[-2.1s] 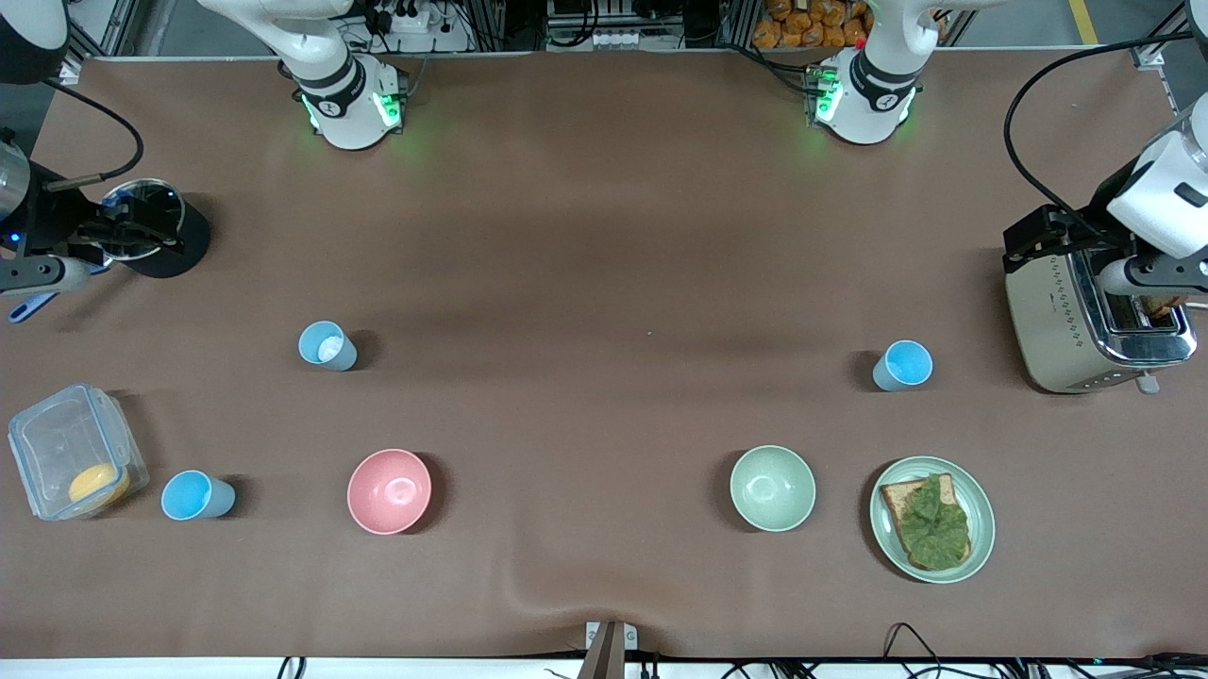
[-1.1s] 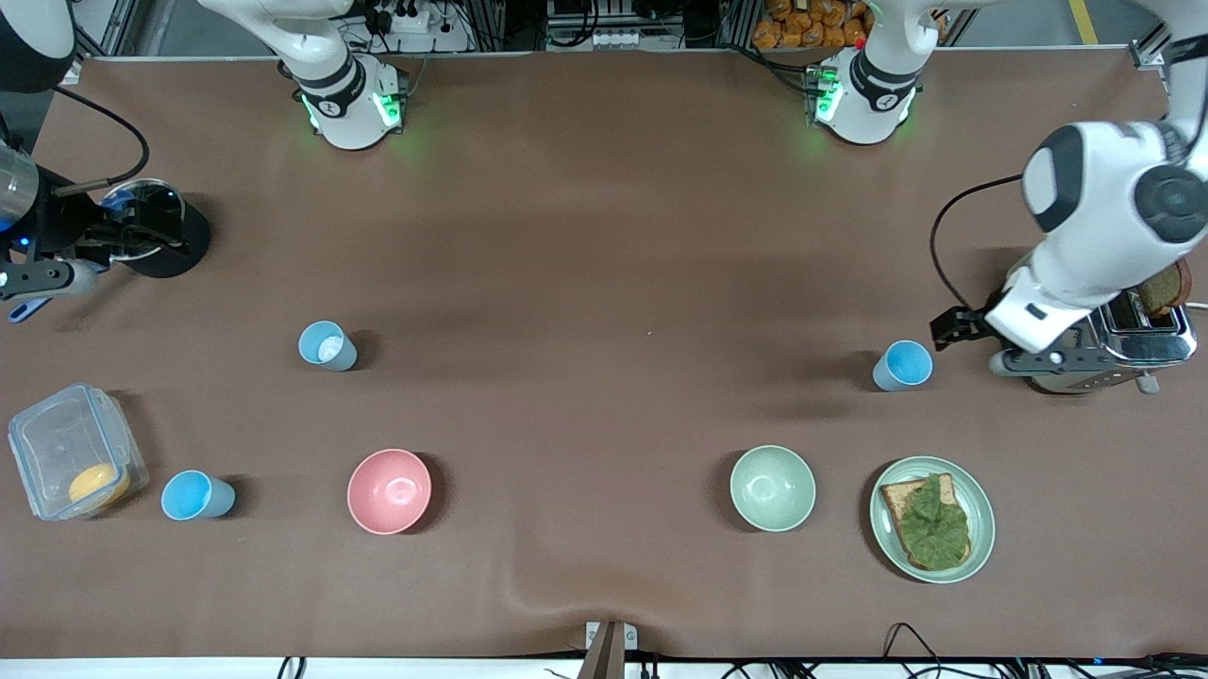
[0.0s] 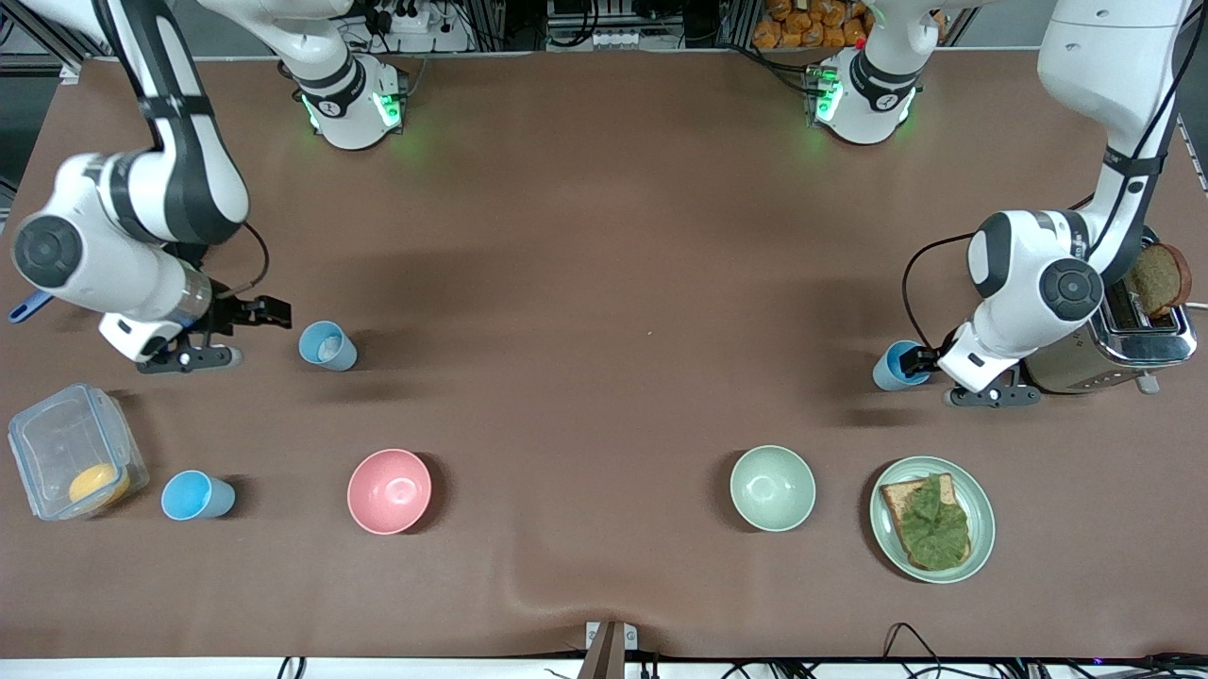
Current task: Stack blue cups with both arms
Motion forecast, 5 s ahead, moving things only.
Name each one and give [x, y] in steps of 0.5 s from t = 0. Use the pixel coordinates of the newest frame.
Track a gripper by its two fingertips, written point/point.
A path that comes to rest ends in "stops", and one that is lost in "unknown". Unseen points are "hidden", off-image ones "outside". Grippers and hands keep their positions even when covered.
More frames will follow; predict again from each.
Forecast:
pale blue cup: [327, 345] [327, 345] [327, 345] [327, 345] [330, 345] [364, 341] [463, 323] [558, 305] [587, 309] [604, 311] [604, 311]
bright blue cup: [902, 366] [908, 373] [927, 379] [937, 366] [942, 352] [931, 344] [907, 340] [877, 337] [840, 335] [788, 331] [705, 321]
robot's left gripper: [910, 374]/[958, 373] [922, 378]/[935, 377] [947, 384]/[950, 384] [959, 372]/[962, 372] [967, 357]/[970, 357] [957, 349]/[959, 349] [934, 347]/[937, 347] [899, 339]/[902, 338] [866, 336]/[868, 336] [813, 335]/[816, 334] [720, 314]/[723, 313]
robot's right gripper: [230, 328]/[285, 322] [250, 353]/[301, 348] [260, 353]/[310, 348] [274, 350]/[322, 345] [298, 348]/[320, 346] [329, 346]/[330, 345] [447, 320]/[448, 320] [563, 292]/[564, 292] [586, 302]/[588, 303] [565, 303]/[600, 313] [467, 316]/[521, 325]

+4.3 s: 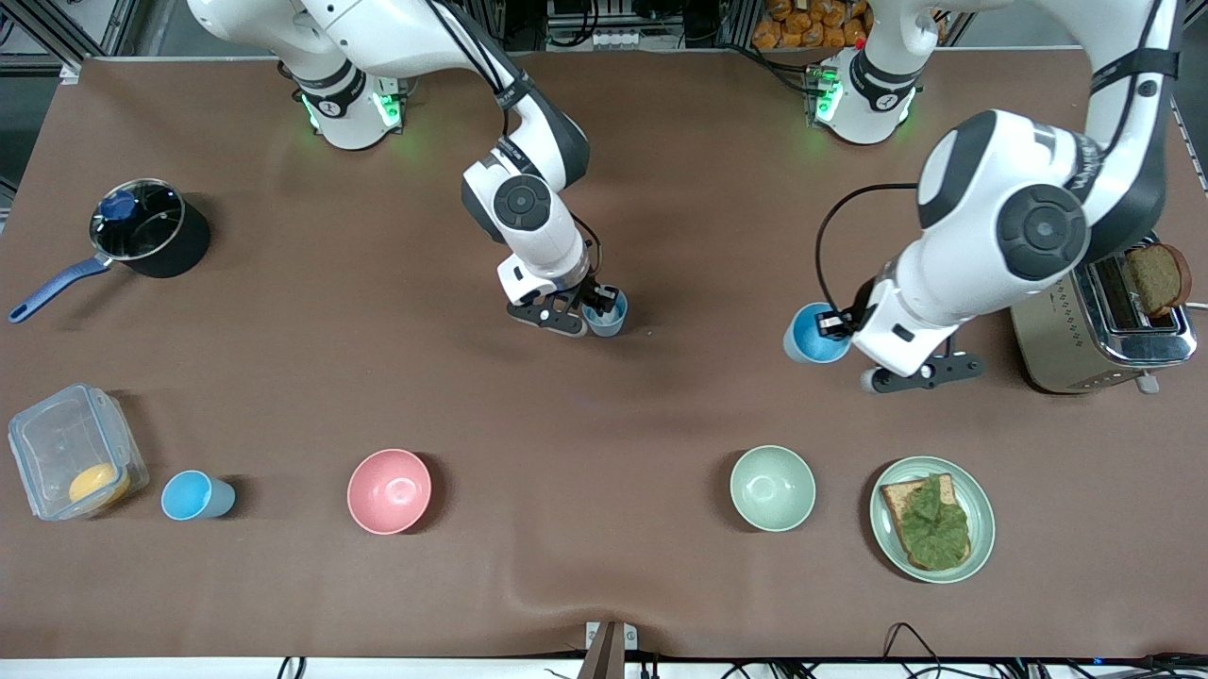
bright blue cup: [817, 334] [741, 327] [651, 313] [607, 307] stops
robot's left gripper: [835, 335]/[838, 334] [759, 325]/[761, 324] [671, 311]/[673, 311] [629, 303]/[631, 303] [616, 296]/[618, 295] [614, 299]/[624, 296] [616, 320]/[665, 302] [780, 342]/[844, 325] [962, 309]/[1036, 297] [1002, 288]/[1078, 277] [995, 283]/[1071, 273]
robot's right gripper: [577, 305]/[599, 311] [520, 307]/[570, 320] [365, 315]/[423, 318] [206, 261]/[265, 259] [149, 240]/[210, 235] [131, 277]/[197, 273] [122, 271]/[191, 265] [109, 264]/[180, 257] [102, 260]/[176, 255] [108, 251]/[184, 244] [103, 244]/[181, 238]

